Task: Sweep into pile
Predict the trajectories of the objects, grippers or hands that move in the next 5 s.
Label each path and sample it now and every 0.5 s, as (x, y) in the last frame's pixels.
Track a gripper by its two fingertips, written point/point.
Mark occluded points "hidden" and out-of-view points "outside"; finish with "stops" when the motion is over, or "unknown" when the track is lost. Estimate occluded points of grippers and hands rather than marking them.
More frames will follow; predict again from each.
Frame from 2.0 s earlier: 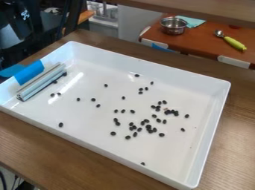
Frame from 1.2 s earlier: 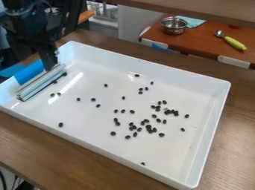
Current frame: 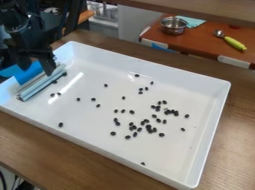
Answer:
silver aluminum bar: (42, 82) (42, 82) (42, 82) (46, 89) (62, 96) (83, 106) (108, 115) (140, 125) (146, 116) (111, 88) (77, 60)
black beans: (136, 113) (136, 113) (136, 113) (137, 113) (139, 114) (142, 115) (147, 117) (156, 122) (167, 127) stops
black robot gripper: (25, 71)/(49, 76) (27, 75)/(51, 82) (29, 79)/(43, 85) (35, 87)/(47, 92) (52, 94)/(64, 99) (74, 103)/(86, 109) (100, 114)/(114, 121) (130, 125)/(147, 132) (136, 117)/(152, 123) (101, 89)/(115, 94) (66, 61)/(78, 65)

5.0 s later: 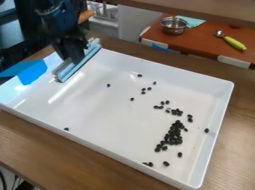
silver aluminum bar: (77, 60) (88, 74) (97, 81) (112, 83) (119, 85) (136, 95) (154, 105) (172, 115) (151, 111) (97, 77) (75, 88)
black beans: (168, 127) (168, 127) (168, 127) (168, 127) (168, 127) (171, 130) (174, 133) (177, 136) stops
black robot gripper: (66, 61)/(78, 65) (78, 72)/(89, 77) (88, 79)/(99, 84) (104, 81)/(115, 86) (112, 83)/(122, 89) (127, 94)/(139, 101) (143, 105)/(156, 113) (159, 116)/(173, 125) (143, 107)/(154, 112) (86, 73)/(98, 79) (65, 86)/(75, 93)

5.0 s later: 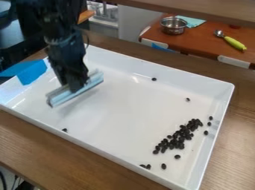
silver aluminum bar: (75, 88) (79, 96) (82, 104) (85, 112) (103, 121) (121, 133) (136, 144) (149, 153) (167, 154) (155, 110) (131, 64)
black beans: (178, 137) (178, 138) (178, 138) (178, 138) (178, 138) (178, 140) (176, 144) (178, 146) (185, 148) stops
white plastic tray: (121, 110) (121, 110) (120, 110) (120, 111) (121, 110) (120, 112) (119, 114) stops
black robot gripper: (65, 86)/(75, 93) (68, 94)/(78, 102) (71, 102)/(81, 111) (74, 111)/(85, 120) (94, 119)/(105, 128) (112, 130)/(125, 139) (126, 141)/(139, 152) (139, 149)/(156, 159) (156, 152)/(175, 155) (144, 107)/(162, 107) (121, 64)/(135, 64)

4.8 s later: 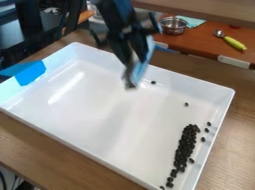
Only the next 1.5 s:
silver aluminum bar: (139, 63) (124, 67) (123, 77) (122, 88)
black robot gripper: (128, 66)/(143, 63) (114, 65)/(128, 68) (114, 75)/(127, 78) (114, 85)/(127, 89)

